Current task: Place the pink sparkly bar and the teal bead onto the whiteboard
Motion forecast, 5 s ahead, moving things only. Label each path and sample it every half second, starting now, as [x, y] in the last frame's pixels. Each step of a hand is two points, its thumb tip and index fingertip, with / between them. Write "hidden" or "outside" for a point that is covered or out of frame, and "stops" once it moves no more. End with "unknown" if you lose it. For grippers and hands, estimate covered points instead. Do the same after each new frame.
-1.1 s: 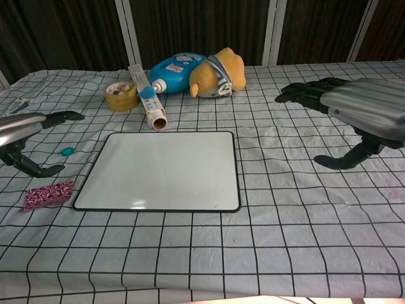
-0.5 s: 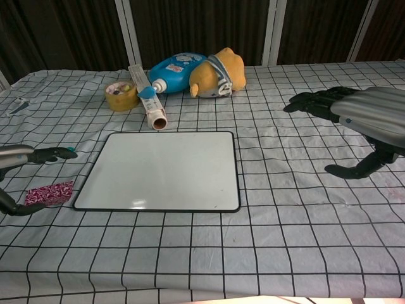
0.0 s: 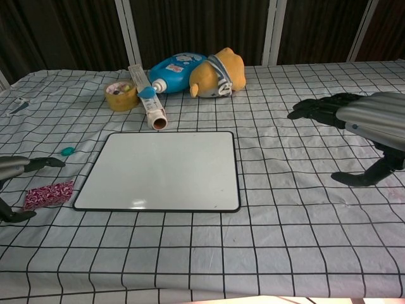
pink sparkly bar: [49, 195] [49, 195] [48, 195] [49, 195] [49, 195] [65, 160] [133, 157] [141, 165] stops
left robot hand: [35, 213]/[65, 165] [37, 215]/[63, 178] [38, 212]/[57, 184] [36, 211]/[54, 185] [35, 207]/[49, 187] [53, 172]/[60, 155] [124, 168]/[129, 149] [110, 157]/[122, 124] [75, 146]/[83, 130] [64, 155]/[70, 141] [68, 159]/[73, 146]
right robot hand: [332, 175]/[287, 117] [335, 177]/[292, 119] [339, 177]/[295, 119] [339, 177]/[296, 119] [337, 179]/[294, 122] [340, 171]/[298, 114] [352, 152]/[311, 97] [375, 149]/[331, 90] [401, 156]/[366, 92] [404, 168]/[386, 105] [404, 172]/[385, 109]

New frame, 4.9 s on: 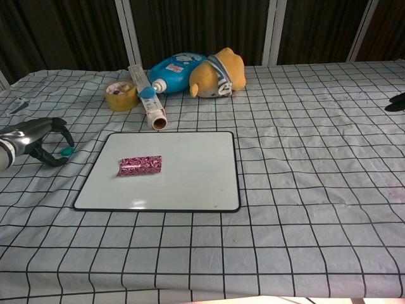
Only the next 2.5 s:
teal bead: [68, 151] [66, 151] [64, 150] [88, 145] [139, 148] [134, 156]
left robot hand: [67, 159]/[73, 146] [68, 158]/[73, 148] [66, 156]/[69, 146] [90, 151]/[94, 140] [141, 155]/[146, 143] [134, 163]/[139, 152]
right robot hand: [404, 172]/[385, 109] [404, 174]/[386, 111] [404, 176]/[383, 113] [404, 183]/[375, 119] [404, 186]/[374, 123] [404, 181]/[378, 118]

